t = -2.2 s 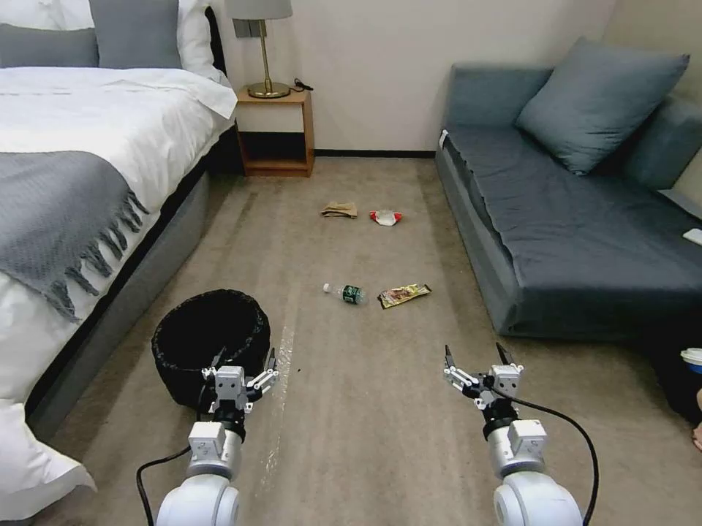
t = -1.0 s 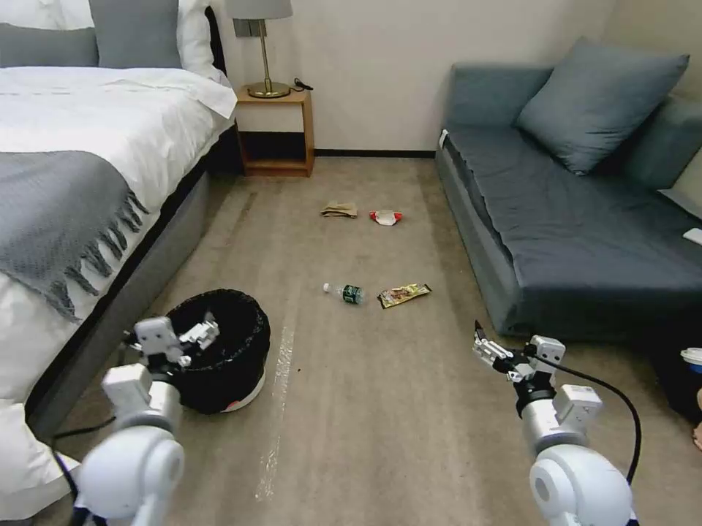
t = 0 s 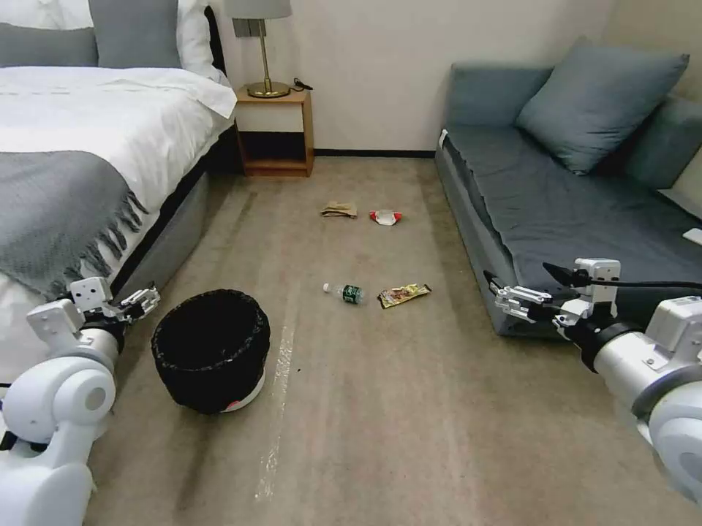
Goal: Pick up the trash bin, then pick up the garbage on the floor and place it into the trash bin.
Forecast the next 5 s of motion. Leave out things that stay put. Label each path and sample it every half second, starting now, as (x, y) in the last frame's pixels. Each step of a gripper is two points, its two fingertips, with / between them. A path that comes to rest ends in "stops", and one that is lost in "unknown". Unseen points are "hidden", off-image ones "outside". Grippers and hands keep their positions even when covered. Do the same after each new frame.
black-lined trash bin: (212, 351) (212, 351) (212, 351) (212, 351) (214, 350) (201, 340) (192, 330) stops
clear plastic bottle with green label: (346, 294) (346, 294) (346, 294) (346, 294) (346, 294) (346, 294) (346, 294) (346, 300) (346, 321) (345, 348) (344, 378)
yellow snack wrapper: (404, 295) (404, 295) (404, 295) (404, 295) (404, 295) (404, 295) (404, 295) (405, 302) (408, 323) (412, 350) (417, 379)
crumpled brown paper bag: (339, 209) (339, 209) (339, 209) (339, 209) (339, 209) (339, 209) (339, 209) (339, 213) (339, 224) (337, 238) (337, 253)
red and white wrapper: (385, 218) (385, 218) (385, 218) (385, 218) (385, 218) (385, 218) (385, 218) (386, 222) (388, 233) (389, 247) (391, 263)
robot's left gripper: (108, 298)/(154, 284) (110, 297)/(154, 283) (124, 318)/(165, 304) (139, 351)/(172, 335) (171, 351)/(186, 344) (144, 330)/(145, 329) (125, 307)/(127, 307) (137, 308)/(139, 308) stops
robot's right gripper: (548, 266)/(490, 273) (530, 288)/(480, 288) (533, 287)/(482, 287) (532, 294)/(482, 293) (534, 296)/(483, 295) (518, 298)/(470, 297) (510, 308)/(465, 304) (507, 315)/(464, 309) (507, 320)/(464, 313) (504, 327)/(461, 321) (497, 332)/(455, 326)

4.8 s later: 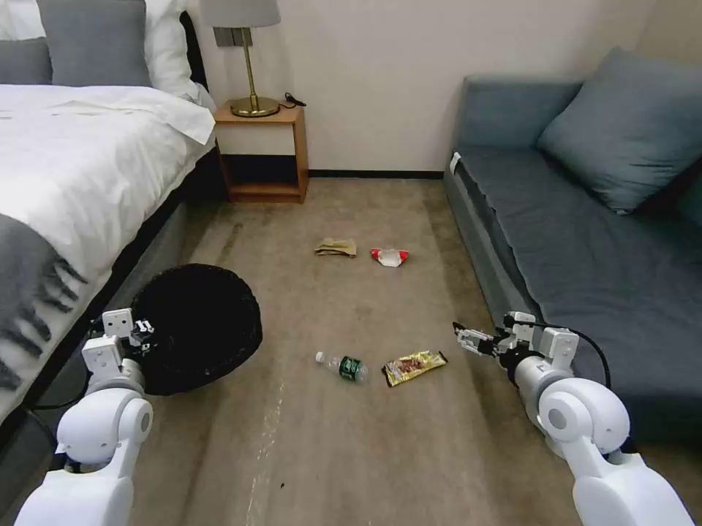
black-lined trash bin: (196, 329) (195, 328) (194, 329) (192, 333) (203, 330) (202, 342) (202, 345) stops
clear plastic bottle with green label: (344, 366) (344, 394) (344, 411) stops
yellow snack wrapper: (415, 367) (420, 395) (422, 411) stops
crumpled brown paper bag: (337, 248) (336, 261) (335, 268) stops
red and white wrapper: (389, 256) (392, 271) (392, 279) stops
robot's left gripper: (137, 312)/(138, 311) (138, 310)/(139, 309) (142, 309)/(144, 309) (140, 312)/(142, 312) (154, 308)/(156, 308) (150, 319)/(151, 319) (151, 321)/(153, 321) (148, 323)/(149, 323) (142, 325)/(144, 325) (144, 324)/(145, 324) (150, 325)/(152, 325)
robot's right gripper: (500, 329)/(457, 323) (492, 336)/(450, 332) (461, 338)/(422, 341) (396, 377)/(364, 398) (367, 413)/(339, 442) (355, 411)/(336, 431) (356, 413)/(352, 417) (364, 414)/(364, 414) (360, 407)/(359, 408) (365, 403)/(348, 417) (370, 403)/(342, 429)

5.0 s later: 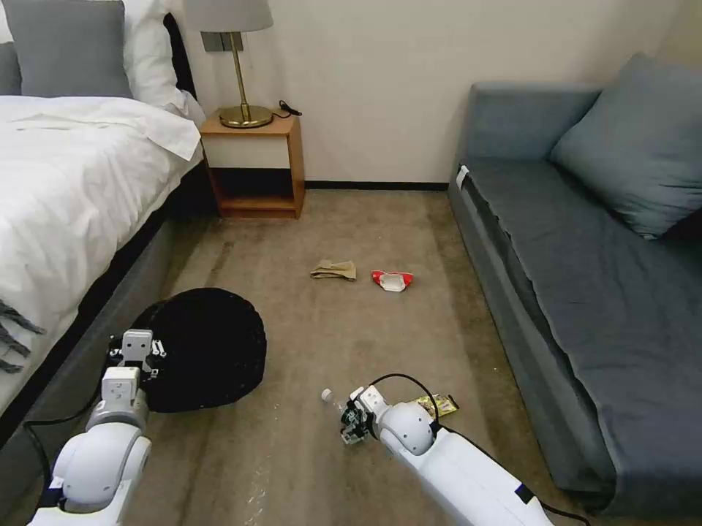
black-lined trash bin: (200, 350) (202, 352) (203, 353) (212, 352) (225, 351) (224, 354) (224, 357) (225, 361) stops
clear plastic bottle with green label: (348, 415) (346, 415) (349, 390) (325, 338) (274, 307) (249, 332) (224, 357) (208, 374) stops
robot's left gripper: (150, 325)/(152, 325) (156, 325)/(157, 325) (152, 329)/(154, 329) (164, 327)/(166, 327) (179, 325)/(181, 325) (185, 329)/(186, 329) (184, 332)/(186, 332) (173, 338)/(175, 338) stops
robot's right gripper: (370, 403)/(342, 429) (363, 413)/(350, 426) (360, 411)/(353, 418) (348, 315)/(339, 318) (269, 334)/(259, 338) (283, 359)/(264, 369) (296, 347)/(258, 366) (395, 350)/(363, 369) (441, 383)/(410, 400) (461, 386)/(434, 411) (454, 390)/(437, 424)

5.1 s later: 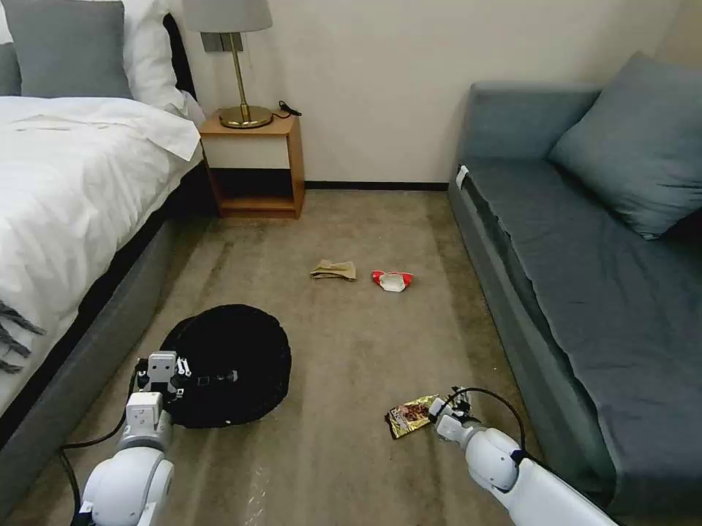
black-lined trash bin: (225, 366) (225, 370) (225, 367) (225, 366) (225, 365) (232, 360) (242, 356) (254, 353) (251, 354) (236, 357) (228, 360)
clear plastic bottle with green label: (208, 379) (208, 383) (209, 380) (209, 379) (209, 377) (216, 372) (227, 367) (240, 363) (236, 364) (220, 368) (212, 371)
yellow snack wrapper: (422, 415) (422, 415) (419, 410) (416, 406) (420, 401) (370, 348) (321, 322) (283, 336) (269, 360) (259, 363) (249, 366)
robot's left gripper: (177, 343)/(179, 343) (178, 348)/(179, 348) (178, 345)/(179, 345) (178, 344)/(179, 344) (177, 343)/(179, 343) (179, 341)/(180, 341) (197, 332)/(198, 332) (208, 329)/(210, 329) (208, 330)/(209, 330) (187, 333)/(188, 333) (179, 337)/(180, 337)
robot's right gripper: (454, 388)/(437, 422) (449, 389)/(432, 420) (444, 390)/(429, 417) (434, 401)/(429, 411) (431, 405)/(431, 405) (414, 369)/(414, 369) (284, 334)/(284, 334) (276, 357)/(273, 359) (292, 343)/(269, 354) (364, 323)/(328, 331) (391, 331)/(356, 336)

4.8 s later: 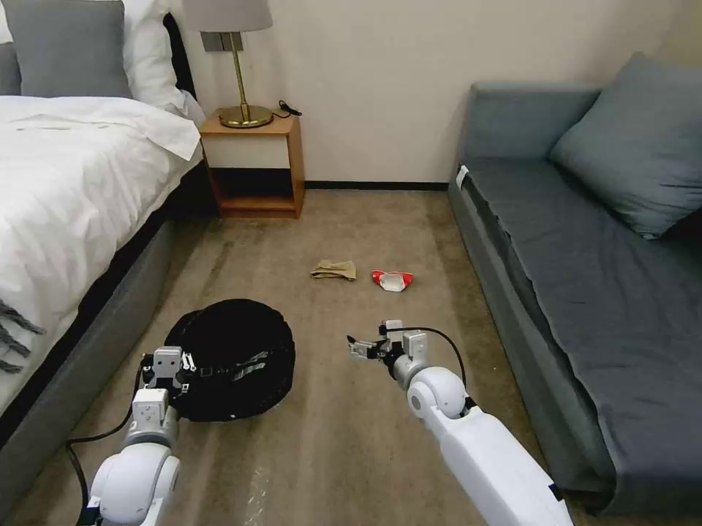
black-lined trash bin: (229, 359) (227, 360) (229, 360) (227, 362) (226, 363) (228, 365) (230, 366) (219, 373) (209, 379) (207, 384) (205, 385)
clear plastic bottle with green label: (213, 370) (211, 371) (212, 371) (210, 372) (209, 374) (211, 375) (213, 376) (201, 383) (191, 390) (189, 394) (188, 394)
yellow snack wrapper: (250, 365) (248, 366) (250, 365) (249, 367) (248, 369) (250, 371) (252, 372) (242, 378) (233, 382) stops
crumpled brown paper bag: (335, 270) (335, 274) (334, 294) (334, 315) (333, 338) (333, 365) (332, 393) (332, 396) stops
red and white wrapper: (392, 281) (393, 285) (397, 305) (400, 326) (404, 350) (409, 379) (414, 410) (414, 412) (414, 414) hidden hidden
robot's left gripper: (181, 337)/(183, 337) (179, 336)/(180, 336) (182, 336)/(183, 336) (182, 339)/(183, 339) (179, 340)/(180, 340) (181, 339)/(182, 339) (182, 343)/(183, 343) (170, 352)/(171, 352) (160, 356)/(161, 356) (158, 362)/(159, 362) (157, 365)/(158, 365)
robot's right gripper: (385, 330)/(350, 336) (391, 329)/(357, 334) (391, 331)/(357, 336) (389, 333)/(355, 339) (389, 335)/(354, 340) (389, 337)/(354, 343) (383, 345)/(349, 354) (345, 357)/(321, 386) (345, 382)/(329, 416) (343, 392)/(332, 418) (340, 396)/(337, 402)

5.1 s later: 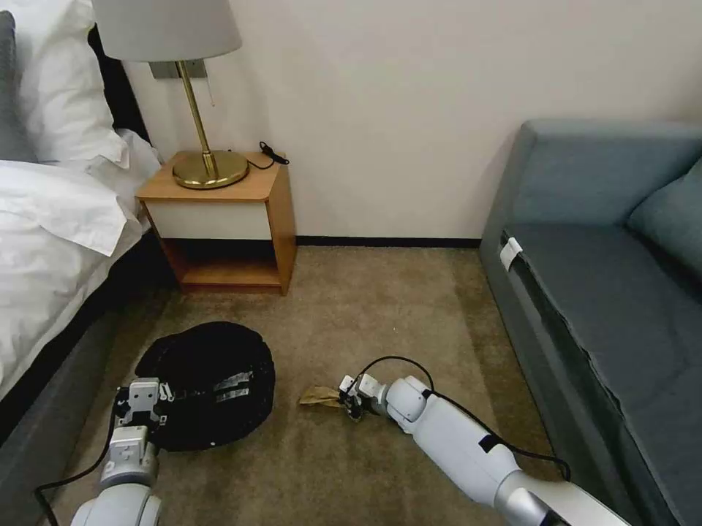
black-lined trash bin: (205, 386) (210, 382) (214, 378) (220, 375) (228, 370) (228, 370) (224, 371) (220, 373) stops
clear plastic bottle with green label: (188, 394) (192, 390) (197, 385) (203, 380) hidden hidden hidden hidden hidden hidden hidden
yellow snack wrapper: (231, 387) (236, 383) (241, 378) (246, 375) (250, 368) hidden (249, 369) stops
crumpled brown paper bag: (331, 400) (308, 363) (284, 327) (238, 321) (232, 357) (243, 370) (240, 379) stops
red and white wrapper: hidden hidden hidden hidden (414, 414) (414, 414) (414, 414) (414, 414) (414, 414) (411, 407) (409, 398)
robot's left gripper: (156, 365)/(158, 365) (156, 367)/(157, 367) (161, 362)/(163, 362) (170, 352)/(171, 352) (175, 347)/(176, 347) (181, 347)/(183, 347) (171, 349)/(172, 349) (167, 350)/(168, 350) stops
robot's right gripper: (340, 398)/(339, 400) (343, 385)/(343, 385) (325, 318)/(325, 318) (246, 332)/(246, 332) (256, 360)/(254, 361) (261, 361)/(241, 379) (292, 343)/(258, 374) (384, 370)/(359, 402) (409, 397)/(390, 430) (418, 395)/(399, 422) (413, 401)/(405, 412)

